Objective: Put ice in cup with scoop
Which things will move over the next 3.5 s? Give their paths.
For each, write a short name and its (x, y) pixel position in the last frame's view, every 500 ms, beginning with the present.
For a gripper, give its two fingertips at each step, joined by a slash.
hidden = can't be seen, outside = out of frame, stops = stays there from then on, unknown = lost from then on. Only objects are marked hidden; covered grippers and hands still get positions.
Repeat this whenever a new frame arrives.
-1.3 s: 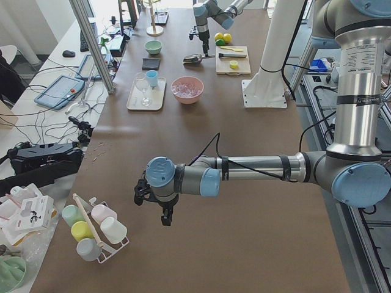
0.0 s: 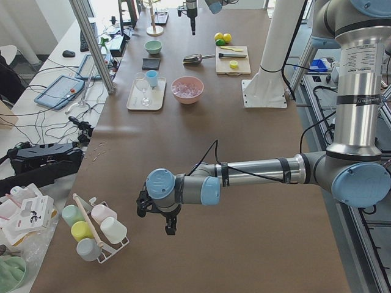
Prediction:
robot's left gripper: (173, 229)/(175, 206) (171, 230)/(174, 207) (172, 230)/(174, 207) (171, 228)/(174, 206) (172, 231)/(174, 208) (172, 232)/(175, 209) (172, 224)/(175, 203) (172, 218)/(176, 196)
robot's right gripper: (194, 36)/(193, 30) (194, 29)/(193, 22) (195, 21)/(194, 15) (199, 13)/(198, 7) (202, 7)/(201, 2) stops

